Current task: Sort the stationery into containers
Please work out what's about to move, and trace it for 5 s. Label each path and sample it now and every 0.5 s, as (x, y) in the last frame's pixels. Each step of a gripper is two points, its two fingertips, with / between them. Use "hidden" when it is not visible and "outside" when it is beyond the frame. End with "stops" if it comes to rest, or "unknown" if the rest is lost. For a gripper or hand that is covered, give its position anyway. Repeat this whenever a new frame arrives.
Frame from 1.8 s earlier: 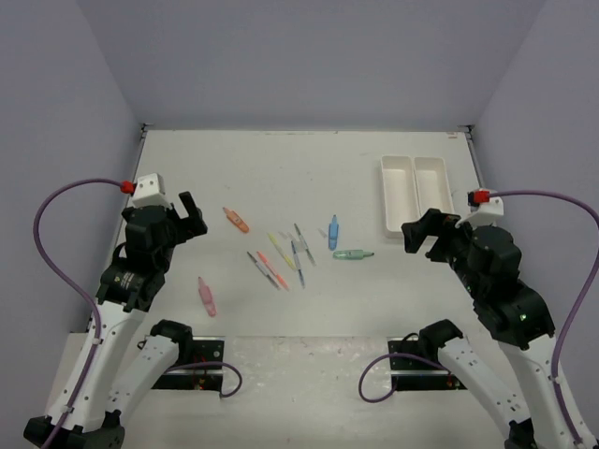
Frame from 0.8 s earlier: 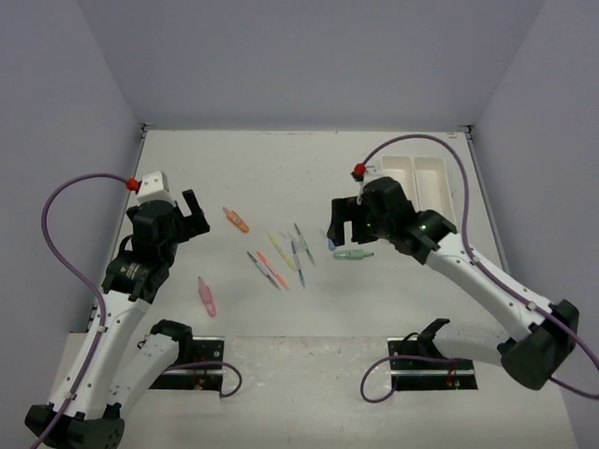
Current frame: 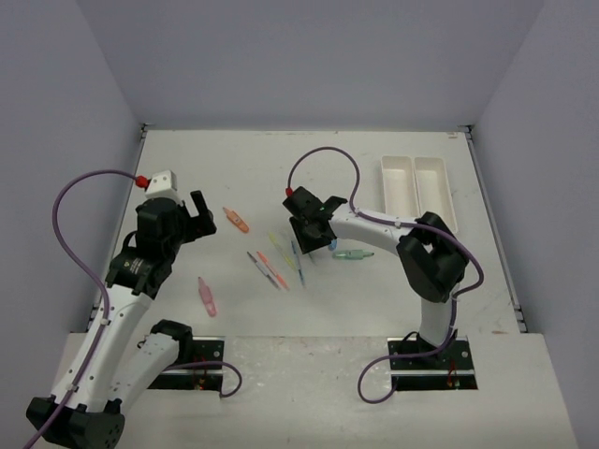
green pen: (304, 244) (305, 244) (310, 235) (342, 217) (367, 211) (368, 216) (367, 216) (367, 216) (349, 227) (321, 243) (308, 247)
clear pen cap: (283, 236) (283, 236) (283, 236) (283, 236) (283, 236) (283, 236) hidden hidden hidden (300, 204) (301, 202)
robot's left gripper: (176, 222)/(210, 214) (179, 223)/(213, 216) (179, 223)/(214, 216) (236, 223)/(268, 218) (274, 219)/(285, 215) (277, 227)/(285, 224) (279, 230)/(282, 229) (278, 233)/(281, 232) (278, 229)/(279, 229) (290, 190)/(291, 190) (299, 196)/(299, 196)
robot's right gripper: (307, 250)/(316, 247) (309, 254)/(315, 252) (312, 249)/(313, 249) (353, 207)/(355, 207) (370, 227)/(371, 227) (370, 226)/(371, 226) (369, 227)/(370, 227) (369, 227)/(370, 227) (358, 230)/(359, 230) (319, 265)/(319, 264) (309, 261)/(309, 260)

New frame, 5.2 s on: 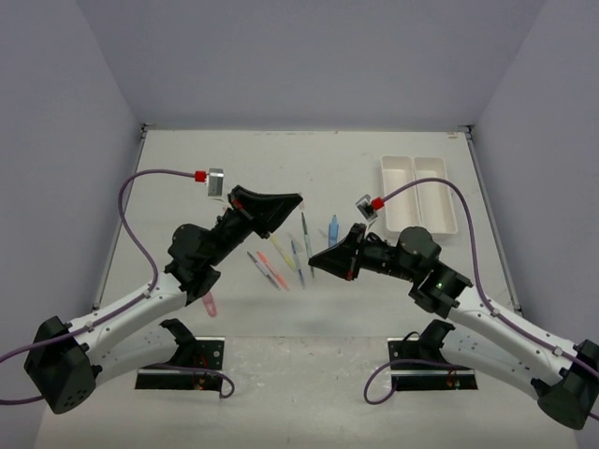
green pen: (308, 245) (310, 241) (311, 234) (308, 220) (309, 222) (308, 222) (307, 219) (302, 216) (297, 214) (312, 202) (385, 186)
clear pen cap: (301, 201) (304, 201) (305, 199) (299, 188) (304, 192) (305, 192) (303, 189) hidden hidden (313, 174) hidden
robot's left gripper: (300, 195)/(300, 196) (303, 197)/(304, 197) (304, 196)/(304, 196) (302, 199)/(304, 200) (307, 203)/(307, 203) (308, 199)/(311, 205) (306, 173)/(311, 178) (315, 185)/(316, 185) (301, 176)/(302, 176) (280, 161)/(311, 161) (220, 191)/(256, 183)
robot's right gripper: (310, 260)/(310, 259) (313, 257)/(313, 257) (313, 248)/(313, 247) (311, 233)/(311, 232) (303, 237)/(307, 232) (295, 235)/(296, 234) (296, 239)/(297, 237) (297, 239)/(298, 238) (289, 227)/(290, 225) (303, 214)/(305, 213) (389, 189)/(391, 190)

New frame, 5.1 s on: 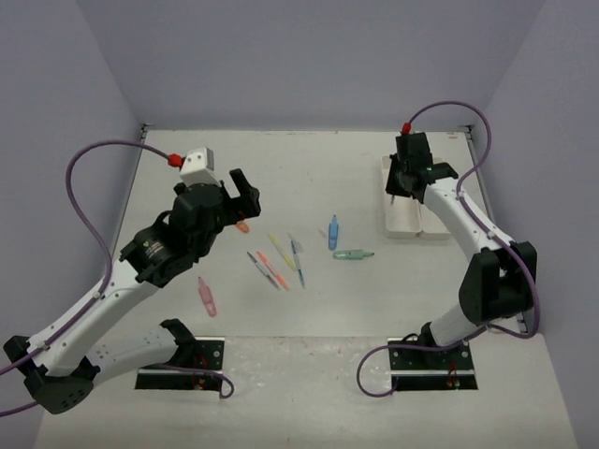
green pen: (395, 184) (403, 202) (406, 207) (406, 207) (406, 207) (406, 207) (406, 207) (406, 207) hidden (406, 207) (406, 207)
blue pen: (298, 264) (298, 264) (298, 264) (298, 264) (298, 264) (298, 263) (299, 263) (327, 250) (382, 227) (393, 232) (390, 234)
robot's left gripper: (220, 198)/(256, 191) (216, 235)/(252, 232) (200, 239)/(236, 235) (195, 238)/(231, 234) (196, 239)/(232, 235) (196, 239)/(232, 235) (195, 239)/(232, 235) (203, 239)/(239, 233) (268, 210)/(292, 204) (313, 217)/(322, 214) (316, 230)/(323, 228)
robot's right gripper: (391, 190)/(394, 190) (394, 194)/(408, 195) (320, 204)/(329, 201) (291, 254)/(296, 252) (297, 263)/(301, 261) (298, 263)/(301, 262) (298, 263)/(300, 263) (302, 251)/(304, 250) (386, 226)/(387, 226) (394, 234)/(395, 234) (393, 233)/(395, 233)

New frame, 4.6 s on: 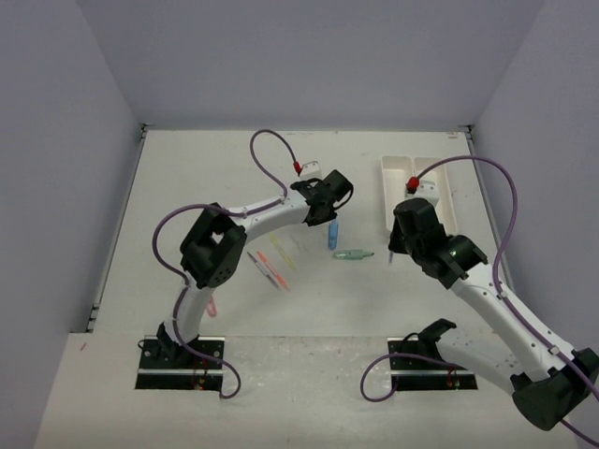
blue pen: (393, 235) (390, 234) (370, 242) (326, 264) (307, 267) (308, 261) (308, 257) (307, 251) (306, 245) (306, 241) (308, 238)
clear pen cap: (322, 233) hidden hidden (301, 211) (302, 216) (304, 219) (304, 219) (304, 217) (304, 214) (306, 213) (311, 211)
robot's left gripper: (315, 219)/(324, 216) (317, 230)/(322, 229) (318, 232)/(319, 232) (304, 197)/(304, 197) (302, 212)/(302, 212) (303, 215)/(303, 216) (303, 216)/(303, 216) (305, 215)/(305, 215) (301, 212)/(301, 212) (306, 212)/(306, 212) (312, 211)/(313, 212)
robot's right gripper: (394, 234)/(396, 234) (393, 234)/(394, 234) (378, 236)/(380, 236) (320, 276)/(320, 275) (305, 265)/(306, 264) (307, 262)/(307, 261) (310, 261)/(310, 260) (311, 252)/(312, 251) (305, 246)/(305, 245) stops

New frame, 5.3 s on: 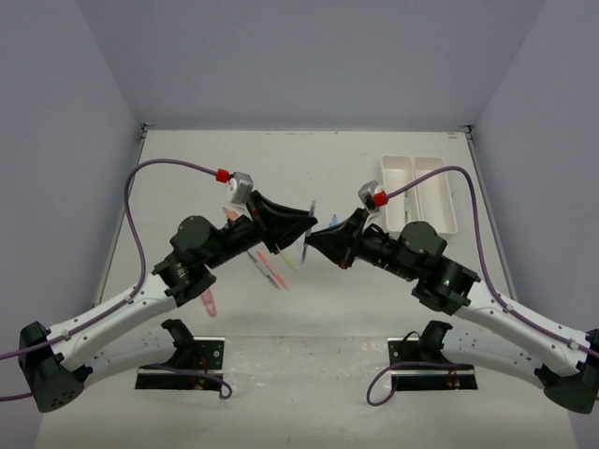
blue pen: (308, 234) (306, 235) (298, 237) (300, 237) (303, 239) (303, 236) (307, 228) (377, 202) (400, 187) hidden (403, 204)
clear pen cap: (313, 208) (308, 208) (295, 208) (296, 208) hidden hidden (304, 198) (380, 179) hidden hidden (403, 190)
robot's left gripper: (313, 214)/(316, 218) (311, 218)/(312, 219) (300, 219)/(301, 220) (294, 204)/(301, 215) (304, 205)/(307, 209) (306, 212)/(306, 213) (302, 207)/(303, 208) (235, 181)/(272, 171) (209, 229)/(246, 228) (180, 238)/(217, 234) (183, 237)/(220, 231)
robot's right gripper: (307, 237)/(308, 236) (302, 241)/(308, 233) (287, 239)/(288, 238) (292, 242)/(293, 241) (294, 244)/(295, 243) (298, 242)/(299, 241) (296, 238)/(296, 237) (376, 200)/(377, 200) (399, 187)/(402, 187) (380, 188)/(394, 188) (281, 232)/(287, 230)

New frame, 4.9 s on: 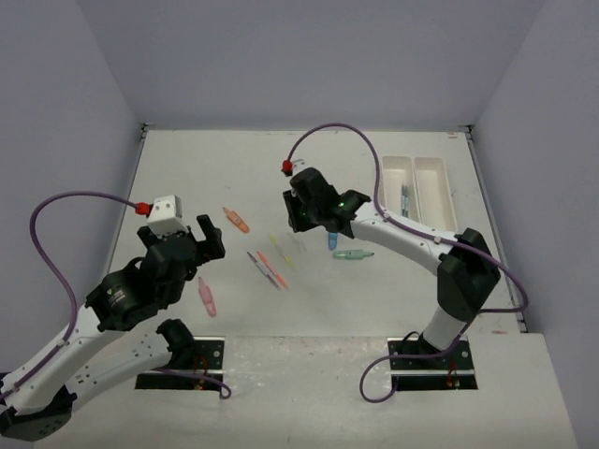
yellow pen: (282, 252) (282, 252) (287, 247) (335, 234) (382, 228) (375, 232) (361, 238) (348, 243) (336, 250) (322, 258) (314, 263)
clear pen cap: (292, 238) hidden hidden hidden (292, 238) (292, 238) hidden hidden hidden hidden (309, 224)
robot's left gripper: (180, 237)/(217, 230) (181, 237)/(219, 231) (181, 237)/(219, 230) (233, 238)/(267, 230) (289, 231)/(305, 226) (282, 237)/(291, 233) (287, 237)/(290, 235) (281, 226)/(282, 226) (304, 217)/(304, 217) (305, 222)/(305, 222) (309, 222)/(309, 222)
robot's right gripper: (293, 222)/(299, 220) (273, 241)/(279, 239) (277, 250)/(277, 249) (360, 194)/(361, 194) (385, 223)/(385, 223) (379, 223)/(380, 223) (377, 223)/(377, 223) (353, 232)/(354, 232) (319, 269)/(319, 268) (312, 260)/(312, 260) (312, 257)/(312, 256)

